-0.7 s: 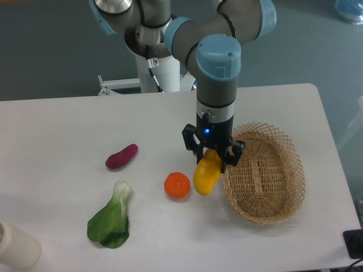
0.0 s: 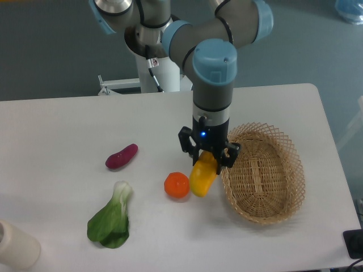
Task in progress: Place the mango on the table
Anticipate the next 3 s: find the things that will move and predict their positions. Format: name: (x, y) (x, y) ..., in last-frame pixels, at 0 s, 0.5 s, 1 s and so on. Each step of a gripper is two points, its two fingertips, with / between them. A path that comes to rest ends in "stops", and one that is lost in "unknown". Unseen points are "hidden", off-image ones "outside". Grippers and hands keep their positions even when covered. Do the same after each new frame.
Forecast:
yellow mango: (204, 173) (178, 160) (171, 150) (170, 151) (171, 157) stops
gripper: (220, 171)/(200, 163) (188, 161)/(171, 152) (180, 150)/(168, 138) (179, 154)/(167, 142) (183, 158)/(164, 139) (185, 159)/(166, 140) (187, 158)/(167, 139)

